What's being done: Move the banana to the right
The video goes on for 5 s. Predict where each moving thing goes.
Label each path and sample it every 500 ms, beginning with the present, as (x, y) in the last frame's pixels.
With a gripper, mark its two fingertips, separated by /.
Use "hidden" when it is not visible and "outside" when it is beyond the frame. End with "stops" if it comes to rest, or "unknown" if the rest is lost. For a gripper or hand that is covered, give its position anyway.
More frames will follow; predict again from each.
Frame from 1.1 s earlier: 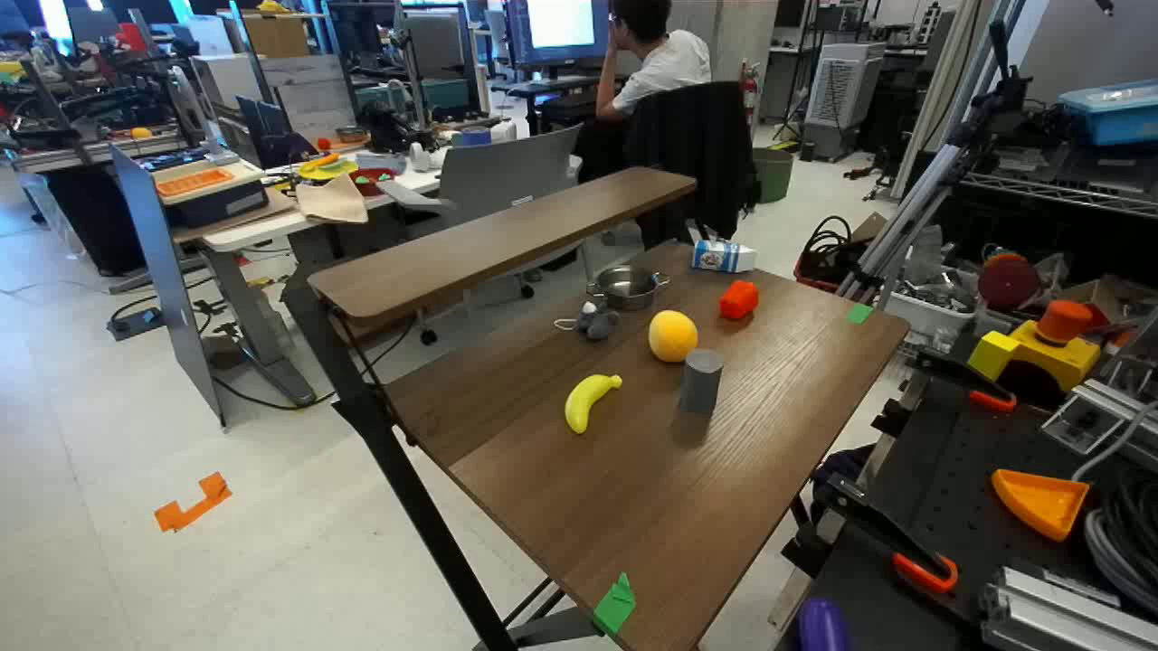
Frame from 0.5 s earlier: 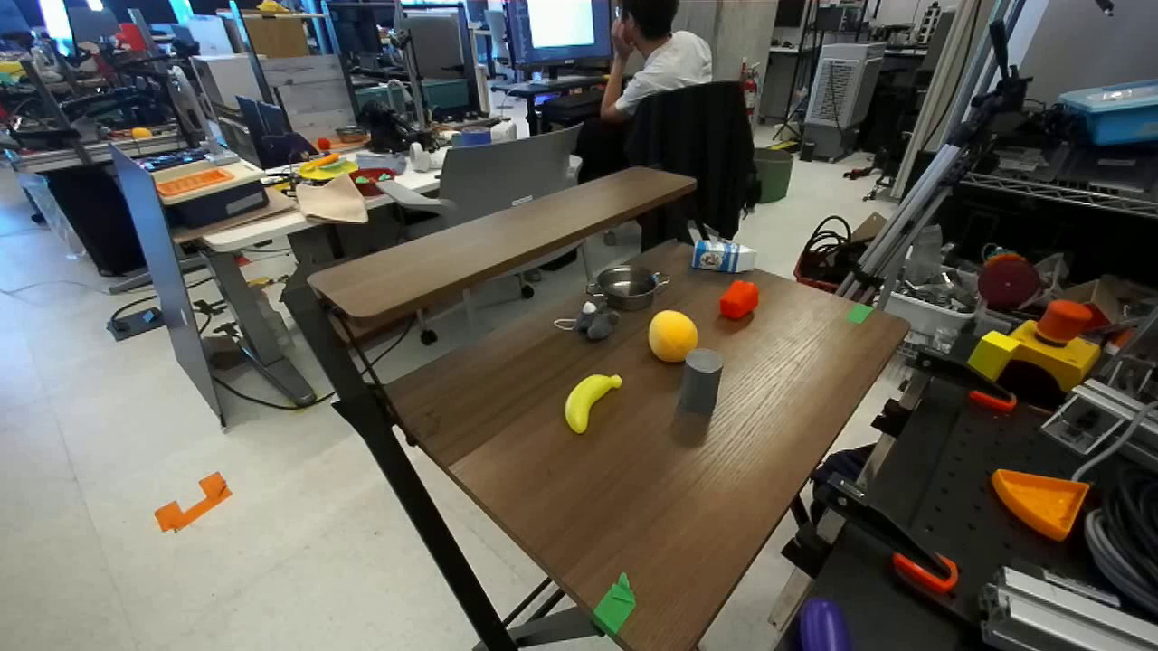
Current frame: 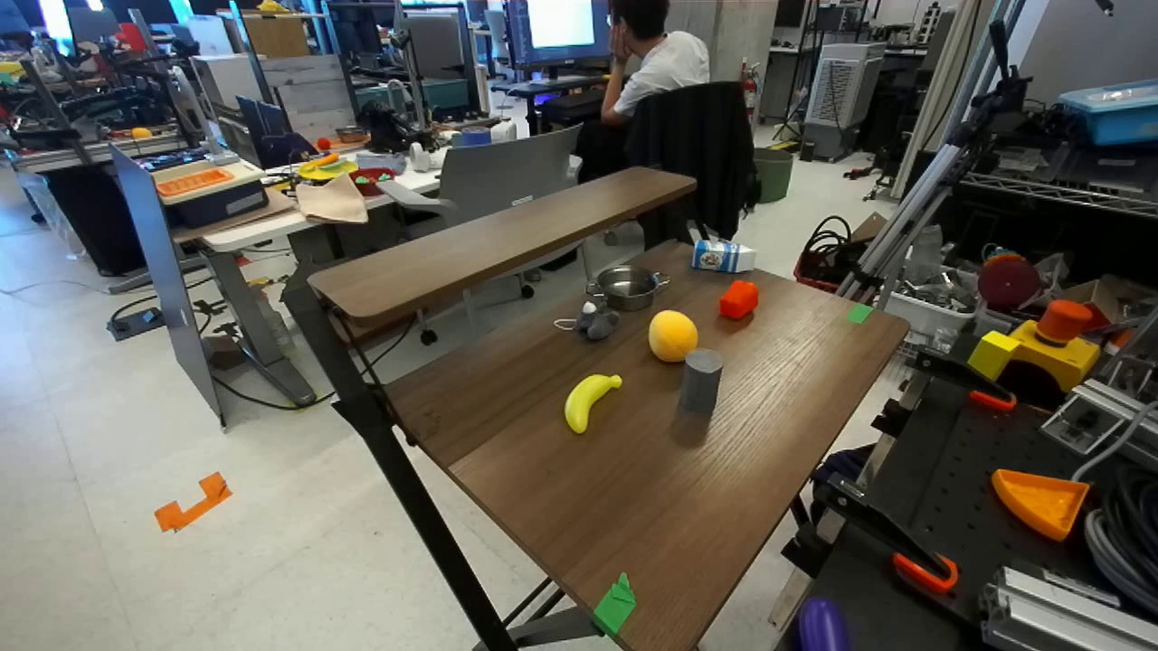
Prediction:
yellow toy banana: (588, 400) (588, 400) (588, 400) (588, 400) (588, 400) (589, 401) (591, 403) (598, 408) (599, 402) (602, 386) (622, 312)
gripper: outside outside (832, 100)/(785, 75) (730, 272)/(663, 265) (663, 351)/(589, 350) (639, 362)/(569, 360) (652, 383)/(581, 386) (642, 393)/(582, 398) (605, 389)/(583, 390) (605, 375)/(583, 376) (623, 301)/(602, 301)

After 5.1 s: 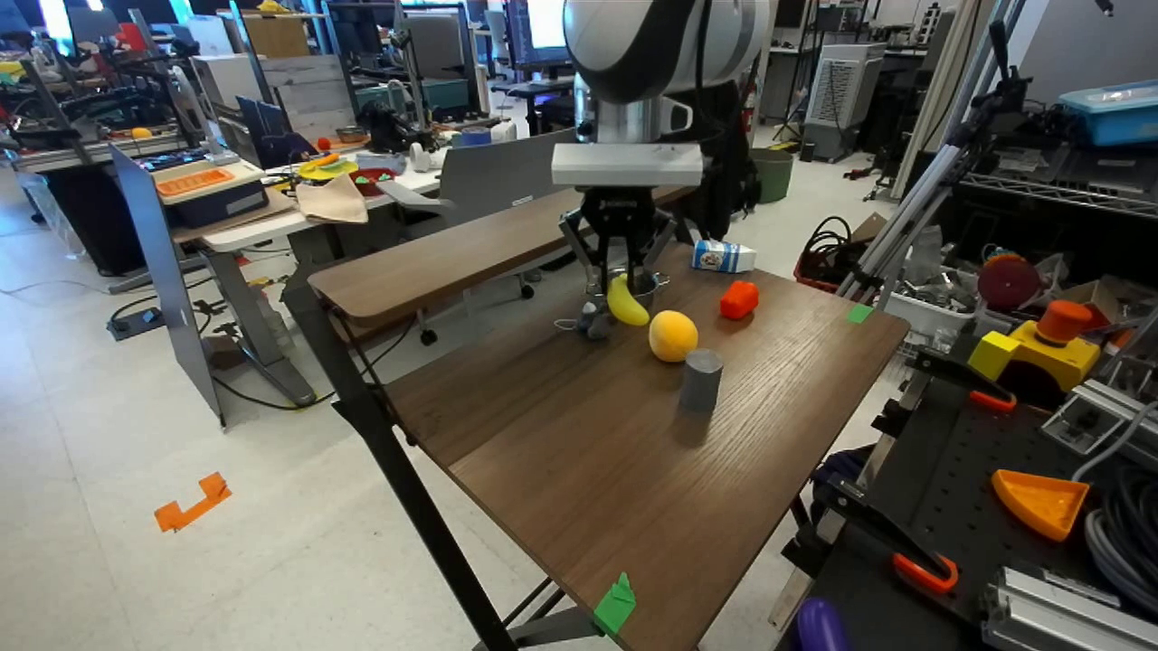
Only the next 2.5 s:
yellow toy banana: (624, 302) (689, 283) (709, 297) (707, 311) stops
gripper: (629, 290)/(608, 291) (700, 266)/(682, 265) (728, 290)/(710, 289) (708, 300)/(691, 299) (705, 304)/(675, 303) (716, 299)/(660, 297)

